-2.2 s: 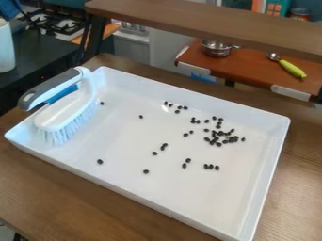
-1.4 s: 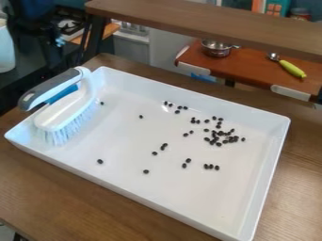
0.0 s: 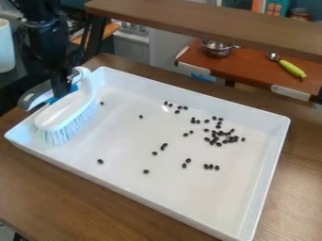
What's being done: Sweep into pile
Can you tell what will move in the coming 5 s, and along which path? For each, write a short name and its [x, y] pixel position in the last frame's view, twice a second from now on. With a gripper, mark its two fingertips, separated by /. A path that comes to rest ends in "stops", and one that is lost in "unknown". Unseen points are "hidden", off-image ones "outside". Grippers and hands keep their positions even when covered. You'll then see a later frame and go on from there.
white scrub brush with gray handle: [62, 106] [62, 106] [66, 109] [85, 118] [119, 129] [163, 147] [164, 126] [153, 95] [132, 78] [94, 83] [72, 88]
black beans: [201, 135] [201, 135] [201, 135] [201, 135] [202, 136] [206, 138] [212, 141] [218, 145] [221, 146] stops
black robot gripper: [59, 98]/[38, 84] [60, 112]/[39, 97] [57, 113]/[46, 105] [77, 123]/[63, 114] [114, 136]/[97, 127] [162, 156]/[143, 146] [163, 130]/[141, 124] [151, 93]/[126, 91] [128, 74]/[105, 74] [91, 84]/[73, 81] [70, 92]/[54, 86]

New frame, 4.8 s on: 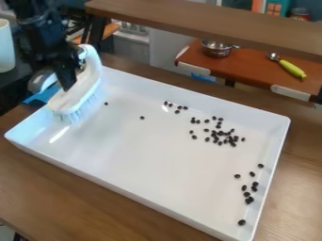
white scrub brush with gray handle: [71, 86] [76, 92] [88, 97] [117, 97] [154, 109] [189, 122] [216, 132] [242, 141] [206, 93] [126, 78] [93, 86]
black beans: [220, 146] [220, 146] [220, 146] [220, 146] [223, 147] [229, 149] [242, 153] [256, 158] [254, 162] [252, 160] [251, 160]
black robot gripper: [68, 90]/[54, 85] [74, 95]/[57, 88] [90, 99]/[71, 93] [120, 101]/[100, 95] [160, 113]/[140, 107] [197, 126]/[176, 119] [225, 132]/[202, 126] [252, 136]/[227, 131] [206, 92]/[183, 88] [122, 80]/[103, 77] [91, 90]/[73, 85]

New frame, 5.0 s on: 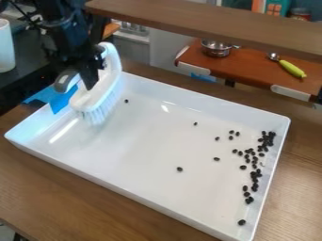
white scrub brush with gray handle: [93, 86] [109, 94] [124, 102] [144, 111] [182, 127] [215, 141] [224, 138] [203, 110] [156, 96] [132, 101] [125, 105]
black robot gripper: [91, 90]/[73, 85] [109, 99]/[91, 93] [127, 108]/[108, 101] [151, 119]/[132, 112] [199, 138]/[178, 131] [242, 154]/[216, 146] [251, 146]/[224, 139] [223, 113]/[197, 110] [169, 95]/[148, 97] [141, 99]/[123, 102] [135, 103]/[118, 106]

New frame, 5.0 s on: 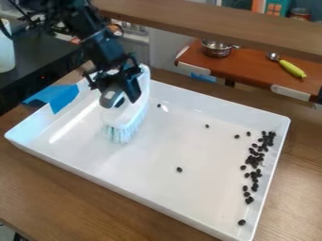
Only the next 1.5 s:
white scrub brush with gray handle: [125, 105] [143, 112] [186, 122] [223, 133]
black robot gripper: [135, 103]/[118, 106] [153, 108]/[135, 113] [201, 120]/[181, 125] [244, 130]/[220, 135]

